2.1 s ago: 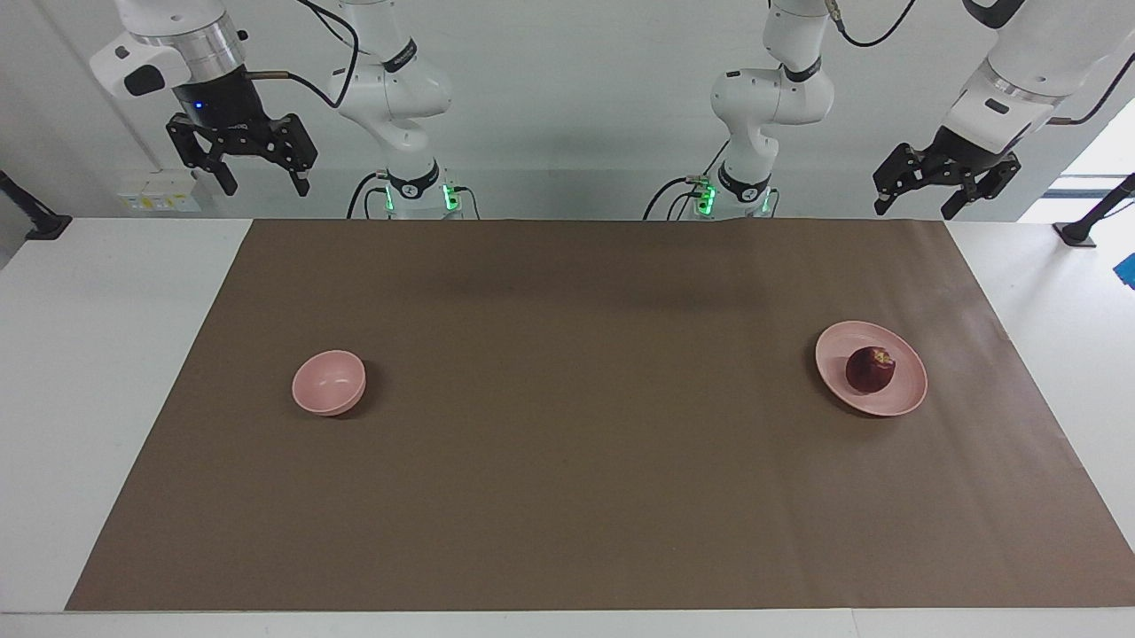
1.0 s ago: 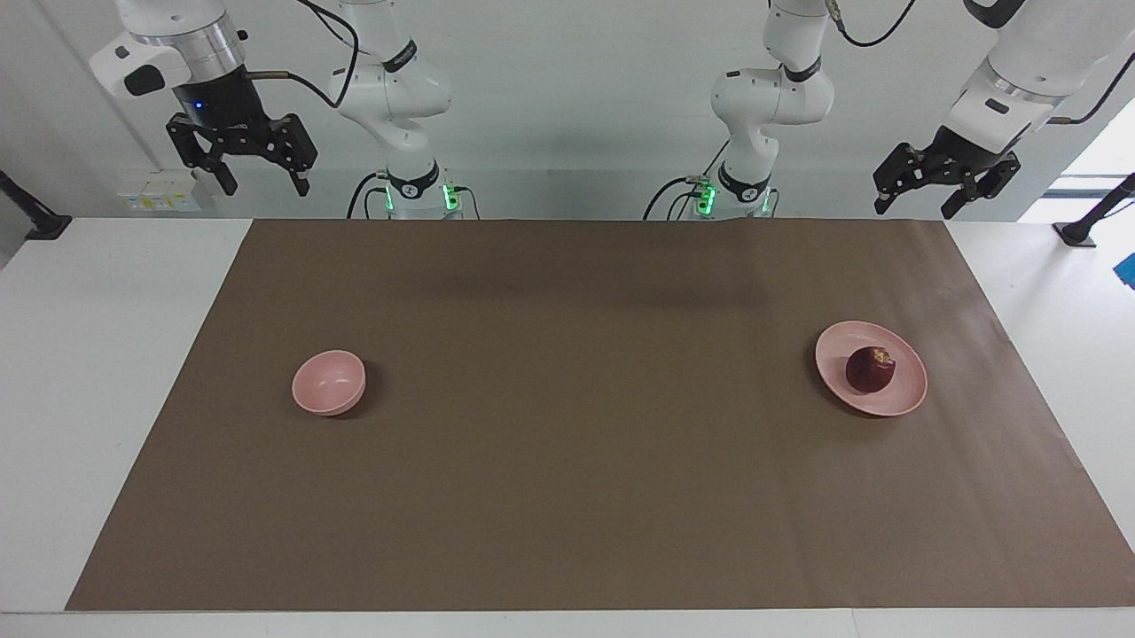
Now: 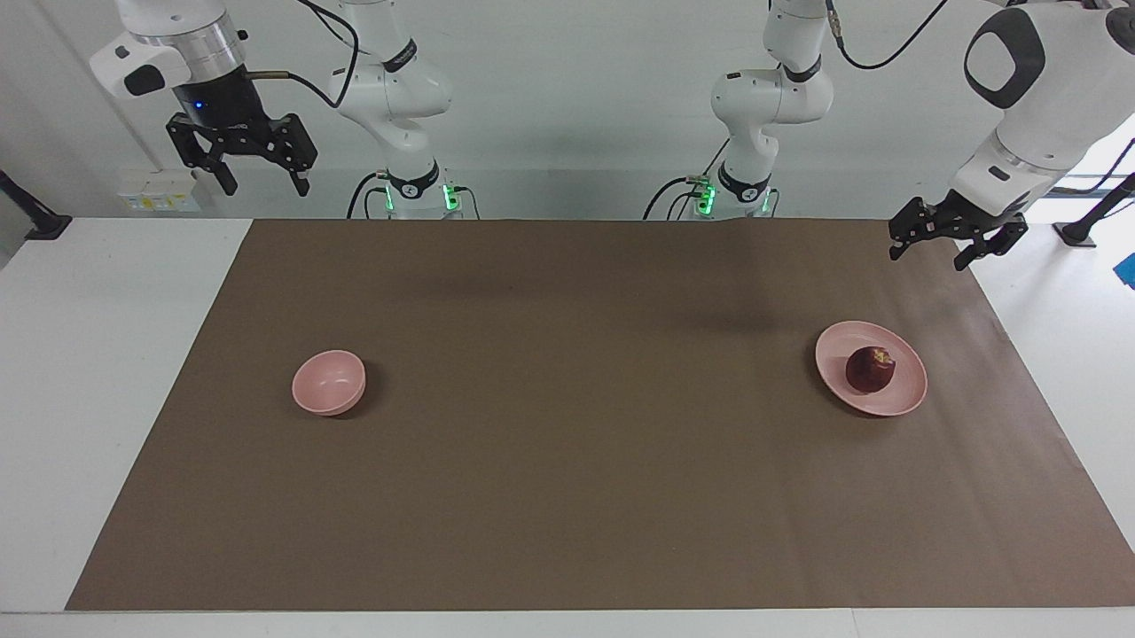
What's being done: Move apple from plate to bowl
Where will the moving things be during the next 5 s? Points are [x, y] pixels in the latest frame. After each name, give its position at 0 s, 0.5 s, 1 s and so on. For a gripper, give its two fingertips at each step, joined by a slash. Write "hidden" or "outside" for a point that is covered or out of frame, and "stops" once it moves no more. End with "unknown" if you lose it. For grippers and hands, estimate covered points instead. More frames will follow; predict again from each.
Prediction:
dark red apple: [869, 369] [869, 369] [869, 369] [869, 369] [868, 369] [858, 361] [832, 344] [782, 322] [697, 288] [610, 257] [542, 236]
robot's left gripper: [897, 257]/[958, 266] [893, 302]/[950, 310] [871, 347]/[923, 355] [860, 369]/[911, 376] [851, 373]/[897, 380] [829, 367]/[868, 370] [816, 348]/[853, 350] [768, 327]/[800, 322] [678, 298]/[702, 285] [596, 270]/[617, 252] [510, 241]/[531, 221]
robot's right gripper: [235, 189]/[302, 191] [235, 189]/[302, 191] [235, 189]/[302, 191] [235, 189]/[302, 191] [239, 184]/[305, 186] [283, 178]/[344, 170] [333, 213]/[388, 199] [393, 235]/[436, 214] [450, 254]/[478, 225] [487, 254]/[506, 219] [512, 245]/[529, 209]

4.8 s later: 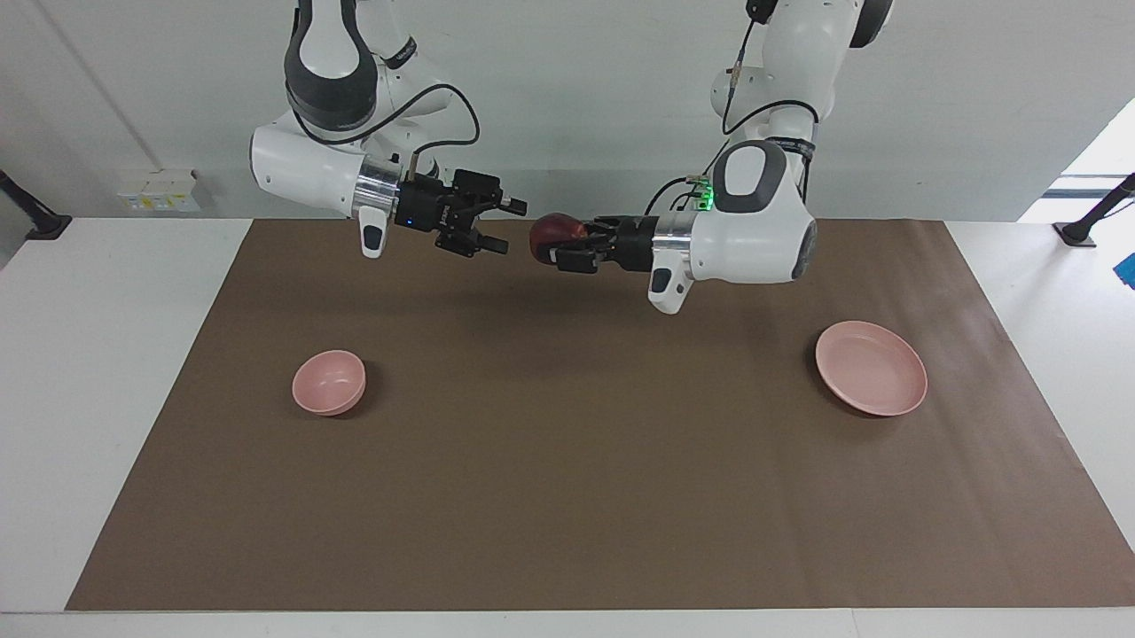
dark red apple: [557, 239] [523, 232] [506, 229] [505, 229] [501, 231] [490, 237] [399, 280] [336, 325] [327, 367] [321, 385] [321, 388]
robot's left gripper: [539, 251]/[561, 233] [493, 235]/[515, 214] [491, 233]/[512, 213] [491, 233]/[512, 212] [491, 233]/[517, 209] [532, 257]/[561, 234] [598, 282]/[628, 260] [661, 313]/[688, 287] [701, 318]/[742, 300] [745, 312]/[799, 311] [777, 297]/[837, 303]
robot's right gripper: [508, 247]/[525, 212] [511, 244]/[529, 209] [512, 243]/[528, 211] [512, 242]/[528, 211] [510, 243]/[526, 212] [488, 255]/[507, 225] [390, 296]/[425, 274] [314, 339]/[364, 323] [295, 383]/[346, 366] [292, 400]/[340, 382] [293, 401]/[340, 383]

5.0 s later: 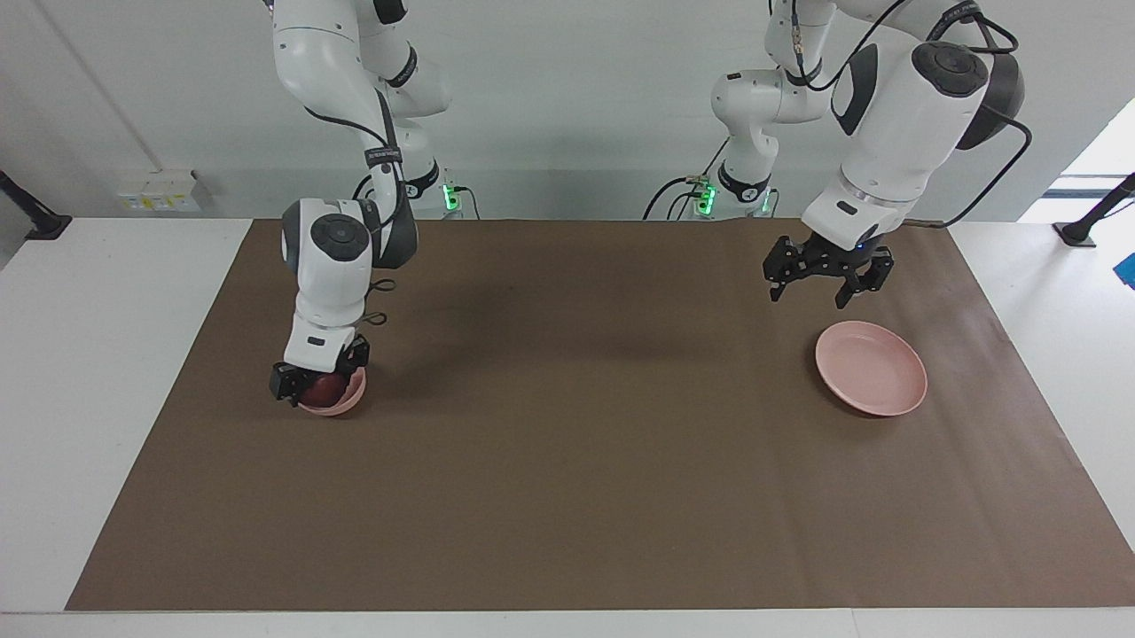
robot's left gripper: [777, 297]/[837, 303] [812, 293]/[873, 296] [877, 243]/[940, 248] [887, 241]/[950, 242] stops
robot's right gripper: [293, 401]/[340, 383] [292, 401]/[338, 383] [296, 402]/[341, 383] [297, 402]/[341, 384] [295, 402]/[342, 383] [293, 402]/[342, 382] [284, 402]/[336, 383] [283, 360]/[343, 347] [274, 283]/[337, 280] [251, 201]/[318, 202] [233, 172]/[301, 174]

